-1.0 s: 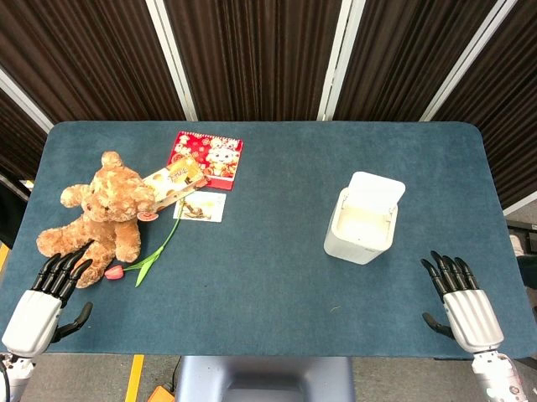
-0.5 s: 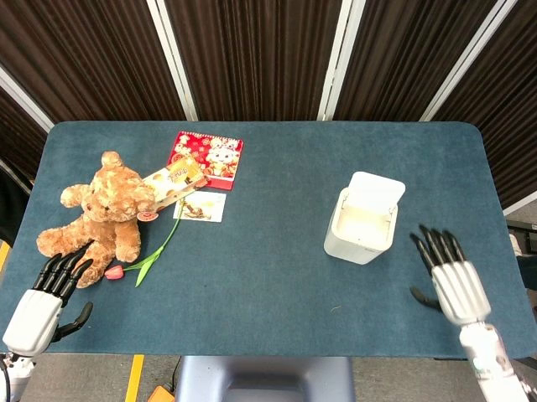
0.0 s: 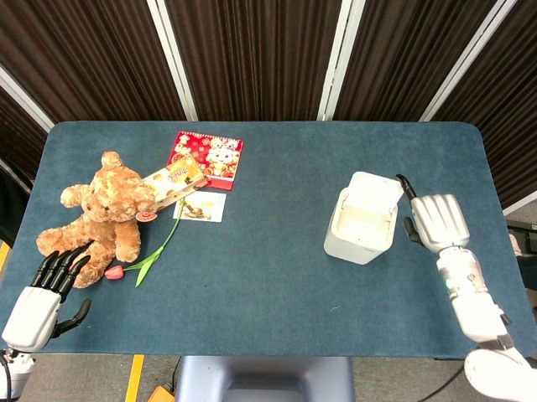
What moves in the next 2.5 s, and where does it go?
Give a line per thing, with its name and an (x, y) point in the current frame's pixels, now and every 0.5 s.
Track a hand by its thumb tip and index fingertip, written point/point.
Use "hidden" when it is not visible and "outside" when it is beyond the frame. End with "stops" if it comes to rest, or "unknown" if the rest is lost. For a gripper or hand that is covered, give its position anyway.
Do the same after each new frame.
right hand: (406, 219)/(398, 175) (385, 202)/(374, 167) (385, 210)/(373, 179) (381, 254)/(366, 222) (378, 255)/(359, 217) (402, 308)/(392, 255)

